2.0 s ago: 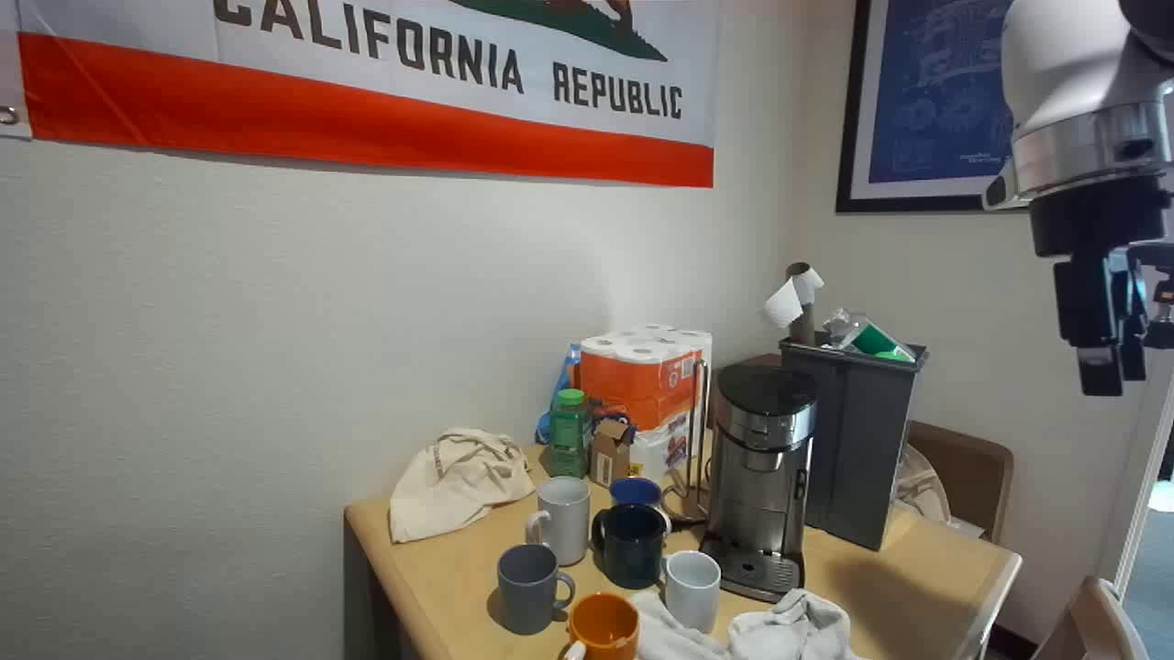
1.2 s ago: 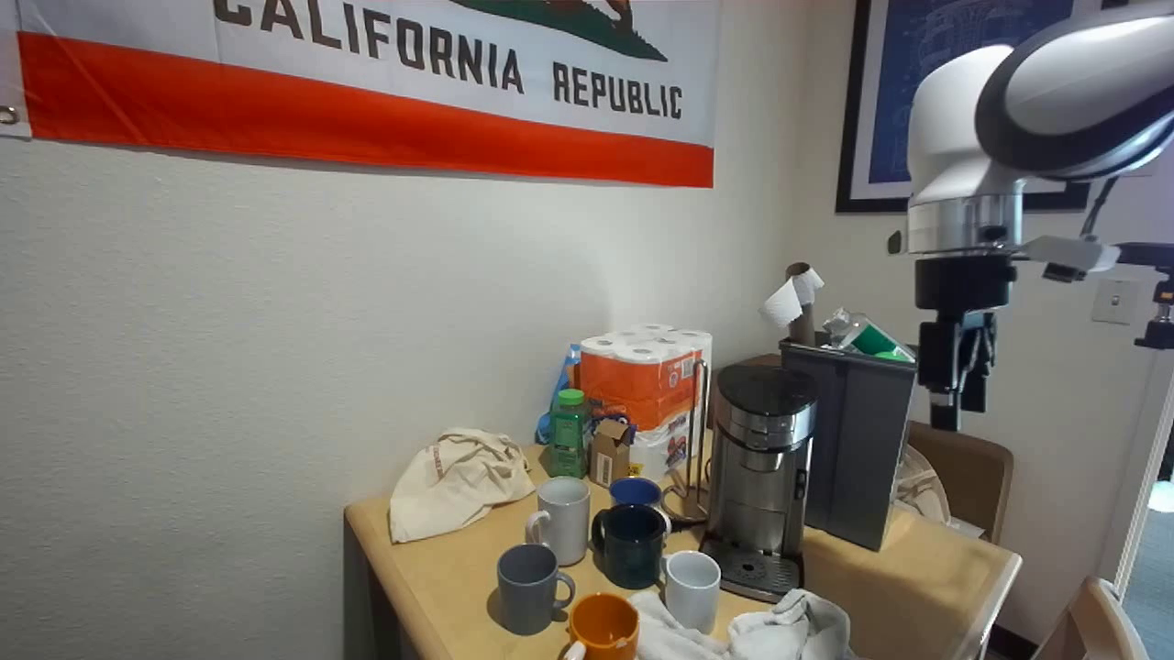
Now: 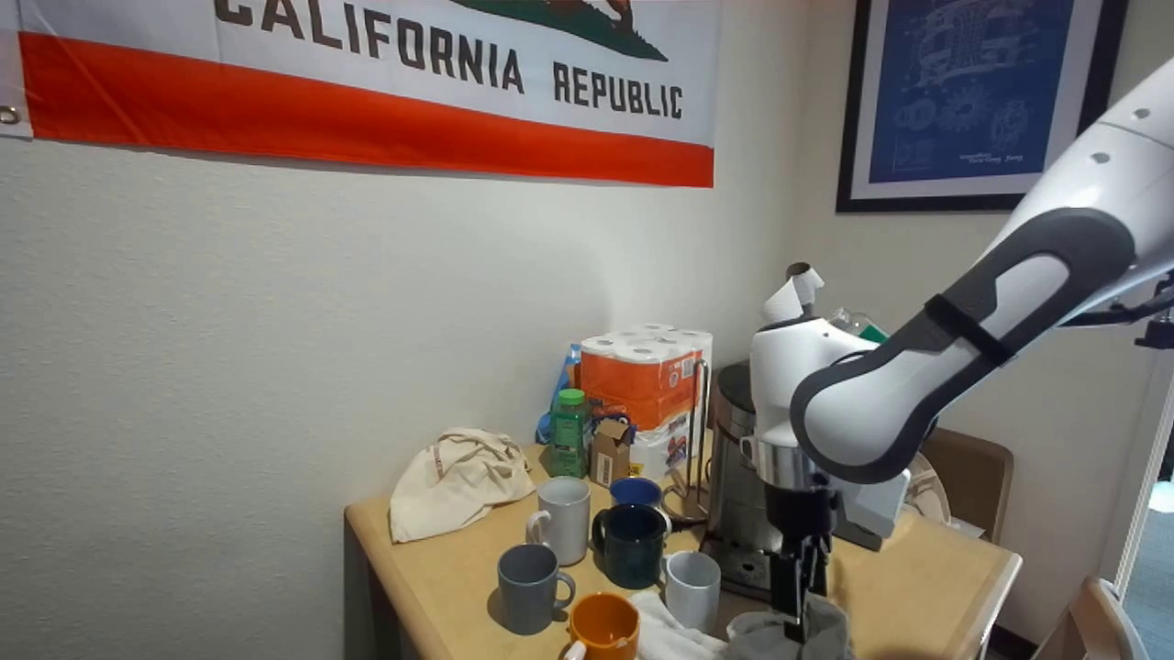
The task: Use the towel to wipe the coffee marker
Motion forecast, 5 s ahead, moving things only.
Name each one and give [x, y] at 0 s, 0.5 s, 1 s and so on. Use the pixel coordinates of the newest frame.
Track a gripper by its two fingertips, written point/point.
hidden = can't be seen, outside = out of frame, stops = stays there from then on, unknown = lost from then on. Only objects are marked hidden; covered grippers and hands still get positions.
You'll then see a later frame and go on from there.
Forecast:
white towel: [756, 636] [756, 636] [756, 636] [756, 636] [757, 638] [762, 643] [767, 649] [784, 652] [820, 646] [847, 629] [857, 610]
gripper: [815, 592]/[796, 635] [800, 629]/outside [785, 633]/outside [779, 640]/outside outside outside outside outside outside [890, 606]/[879, 613] [852, 530]/[844, 538]

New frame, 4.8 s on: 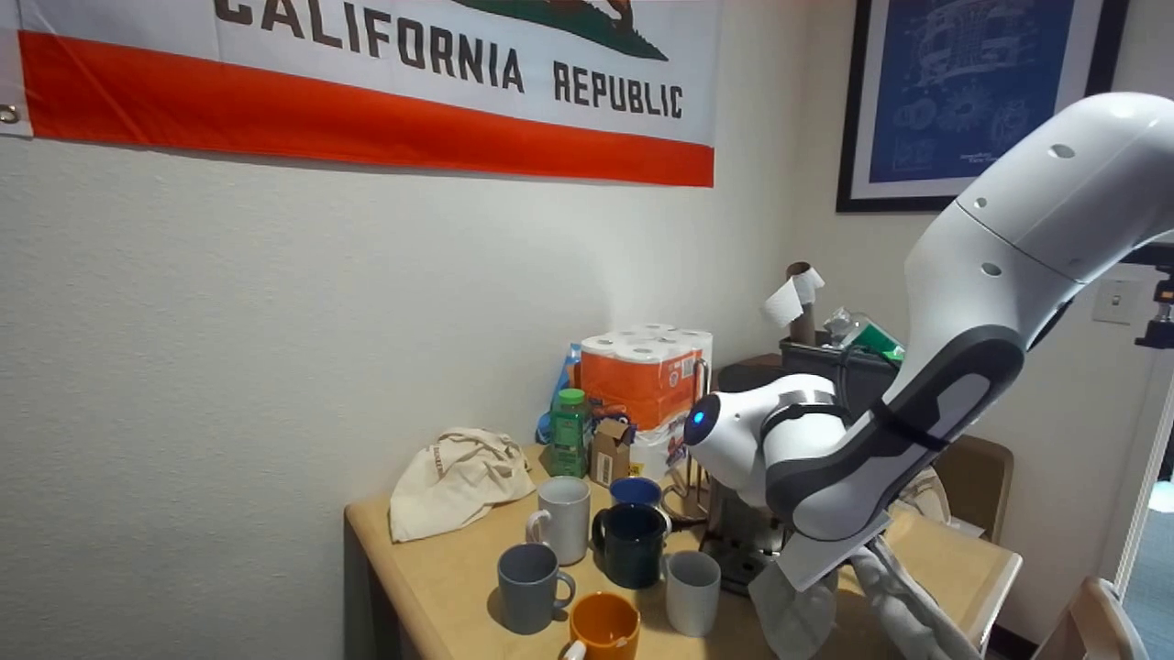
white towel: [858, 614] [854, 603] [850, 594] [845, 594] [832, 592] [819, 590] [809, 587] [804, 584] stops
gripper: [870, 557]/[860, 565] [821, 502]/[814, 511] [793, 503]/[789, 512] [773, 522]/[770, 532] [754, 507]/[751, 517] [740, 502]/[737, 513] [730, 506]/[729, 516] [730, 505]/[729, 516] [732, 512]/[732, 523] [735, 512]/[735, 523] [724, 508]/[724, 518]

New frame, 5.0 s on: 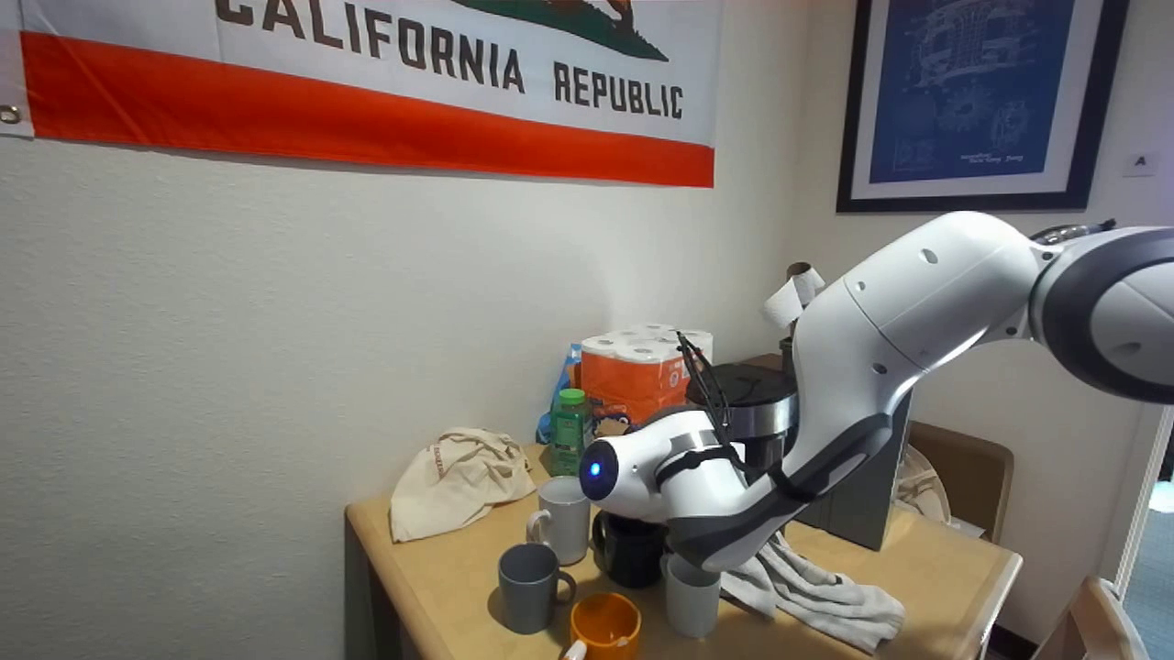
white towel: [796, 581] [796, 581] [794, 579] [794, 579] [794, 580] [794, 585] [797, 590] [805, 597] [805, 605] [788, 612] [787, 623]
gripper: [724, 508]/[724, 518] [736, 510]/[736, 521] [738, 512]/[738, 523] [724, 509]/[723, 520] [740, 520]/[740, 531] [762, 540]/[762, 551] [795, 562]/[794, 572] [812, 582]/[811, 592] [786, 587]/[787, 596] [787, 590]/[792, 597] [787, 575]/[806, 597]

